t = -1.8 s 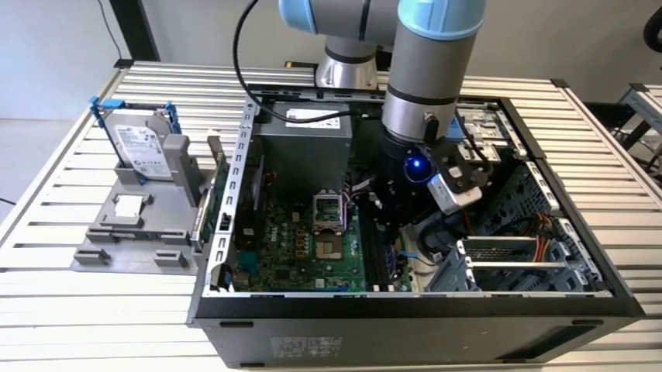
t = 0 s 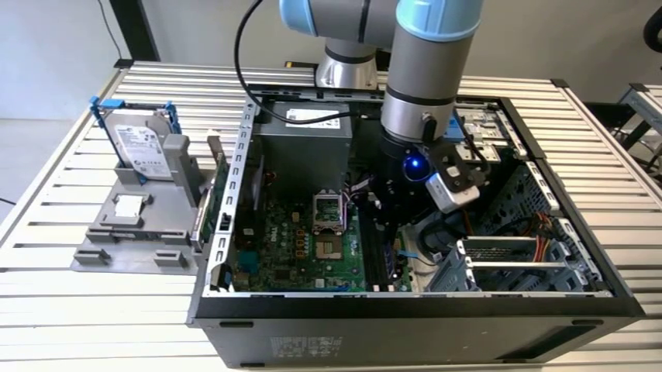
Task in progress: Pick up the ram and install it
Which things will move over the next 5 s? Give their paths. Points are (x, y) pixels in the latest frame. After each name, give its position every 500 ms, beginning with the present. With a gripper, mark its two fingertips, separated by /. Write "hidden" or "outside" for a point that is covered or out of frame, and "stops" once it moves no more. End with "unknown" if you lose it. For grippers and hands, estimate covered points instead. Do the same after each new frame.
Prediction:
gripper: (387, 240)/(387, 240) (387, 240)/(387, 240) (387, 240)/(387, 240) (386, 241)/(386, 241) (386, 243)/(386, 243) (386, 245)/(386, 245) (398, 242)/(374, 242) (416, 237)/(359, 236) (420, 229)/(361, 227) (423, 222)/(363, 221) (392, 229)/(392, 229)

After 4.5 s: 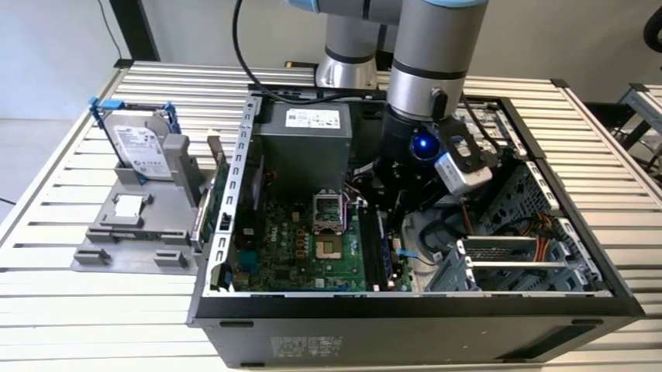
gripper: (423, 222)/(363, 221) (392, 229)/(392, 229) (392, 229)/(392, 229) (392, 229)/(392, 229) (389, 225)/(389, 225) (384, 216)/(384, 216) (383, 210)/(383, 210) (386, 211)/(386, 211) (386, 216)/(386, 216) (385, 220)/(385, 220) (384, 224)/(384, 224)

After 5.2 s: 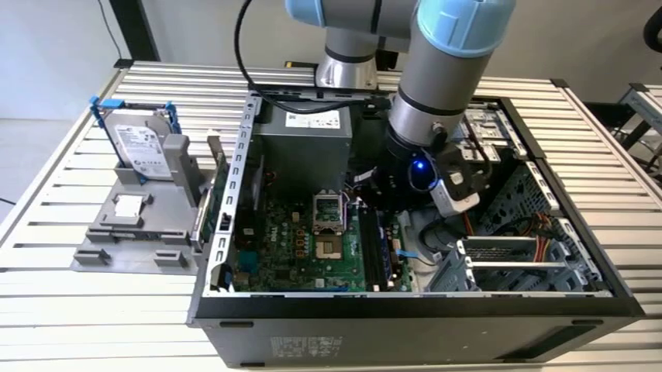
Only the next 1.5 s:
gripper: (384, 224)/(384, 224) (386, 216)/(386, 216) (389, 207)/(389, 207) (391, 201)/(391, 201)

